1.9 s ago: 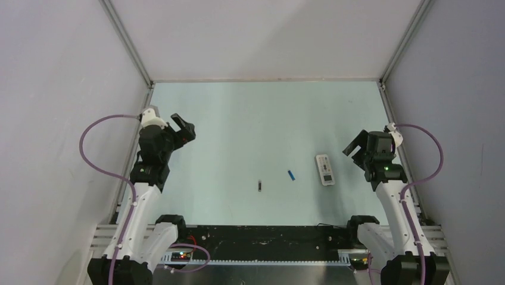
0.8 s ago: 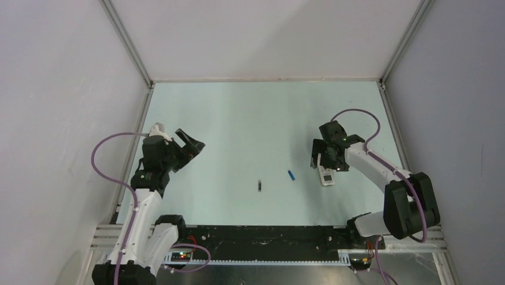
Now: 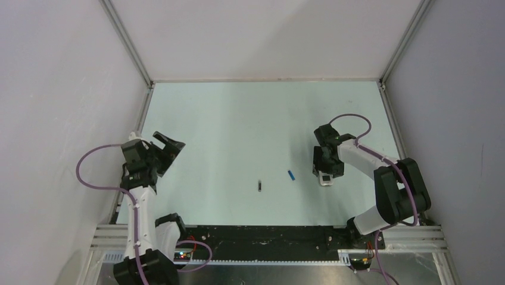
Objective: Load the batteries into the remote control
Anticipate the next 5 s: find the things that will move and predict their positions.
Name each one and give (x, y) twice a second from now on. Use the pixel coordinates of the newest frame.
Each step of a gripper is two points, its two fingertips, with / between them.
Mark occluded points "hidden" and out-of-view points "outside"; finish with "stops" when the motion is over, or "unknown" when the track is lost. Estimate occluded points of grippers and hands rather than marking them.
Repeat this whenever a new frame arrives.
white remote control: (324, 170) (324, 170) (307, 163) (277, 163) (265, 160) (262, 159) (263, 153) (259, 148) (254, 144) (256, 147) (262, 152)
robot's left gripper: (171, 161)/(183, 144) (164, 151)/(178, 137) (191, 146)/(208, 141) (240, 139)/(251, 146) (258, 140)/(266, 147) (266, 146)/(269, 150) (265, 142)/(269, 144) (256, 137)/(260, 129) (251, 140)/(252, 129) (249, 147)/(251, 131) (234, 137)/(248, 139)
robot's right gripper: (318, 175)/(333, 176) (317, 176)/(332, 177) (306, 172)/(317, 173) (273, 174)/(277, 170) (264, 170)/(264, 167) (261, 170)/(261, 167) (259, 166)/(261, 163) (261, 150)/(271, 143) (256, 150)/(267, 142) (259, 150)/(263, 147) (268, 160)/(270, 157)

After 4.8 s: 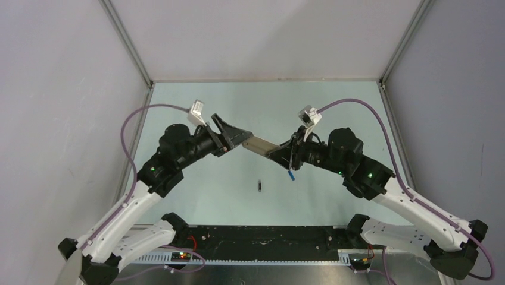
white remote control: (262, 147) (262, 164) (263, 179) (264, 168) (266, 151) (270, 138) (271, 131) (269, 141) (266, 158) (263, 171) (261, 163)
robot's left gripper: (241, 140)/(252, 133) (249, 145)/(257, 161) (258, 173)/(260, 185) (260, 181)/(260, 184) (261, 147)/(263, 150) (266, 136)/(268, 138) (268, 133)/(269, 133) (256, 132)/(267, 138) (262, 137)/(272, 146) (269, 152)/(271, 153) (267, 143)/(269, 144)
robot's right gripper: (267, 153)/(270, 151) (265, 176)/(266, 173) (269, 182)/(269, 179) (269, 183)/(270, 179) (272, 160)/(278, 151) (274, 129)/(275, 126) (274, 125)/(274, 124) (271, 132)/(271, 131) (264, 160)/(264, 158) (263, 166)/(263, 164) (261, 170)/(261, 161)

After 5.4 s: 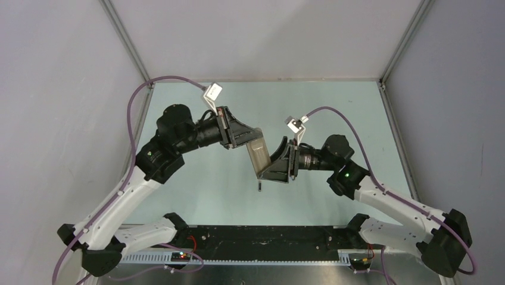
white remote control: (259, 153) (259, 151) (253, 160) (253, 162) (248, 147) (239, 141) (234, 148) (232, 152) stops
robot's left gripper: (259, 132)/(261, 133) (252, 133)/(257, 137) (252, 149)/(257, 154) (255, 153)/(256, 154) (245, 134)/(247, 134) (238, 129)/(240, 129) (230, 137)/(233, 137) (230, 142)/(233, 143) stops
robot's right gripper: (257, 175)/(257, 168) (256, 174)/(255, 172) (254, 183)/(254, 181) (254, 185)/(253, 182) (264, 159)/(271, 152) (267, 149)/(272, 151) (255, 158)/(259, 160) (248, 156)/(252, 158) (245, 157)/(249, 158) (240, 161)/(243, 163) (242, 160)/(246, 162)

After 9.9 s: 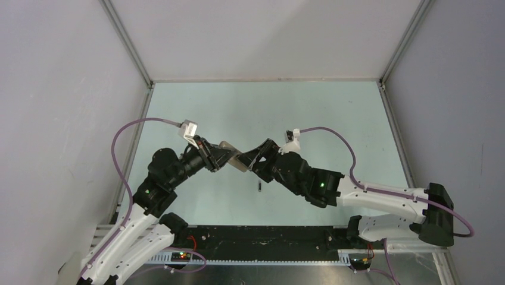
robot's right gripper: (237, 156)/(248, 164) (236, 156)/(246, 164) (242, 158)/(252, 166) (245, 158)/(254, 165) (250, 155)/(259, 163) (250, 155)/(255, 159) (248, 157)/(253, 162) stops

